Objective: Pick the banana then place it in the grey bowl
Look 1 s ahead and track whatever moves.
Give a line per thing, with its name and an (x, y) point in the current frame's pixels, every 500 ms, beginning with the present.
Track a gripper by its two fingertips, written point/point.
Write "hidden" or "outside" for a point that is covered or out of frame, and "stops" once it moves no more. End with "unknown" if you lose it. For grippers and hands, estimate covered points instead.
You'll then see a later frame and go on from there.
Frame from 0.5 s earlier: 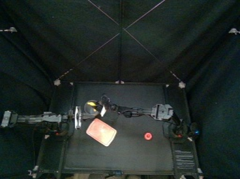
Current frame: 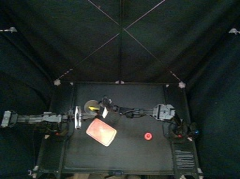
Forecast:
right gripper: (96, 103)/(93, 111) (112, 105)/(113, 113) (120, 114)/(119, 122)

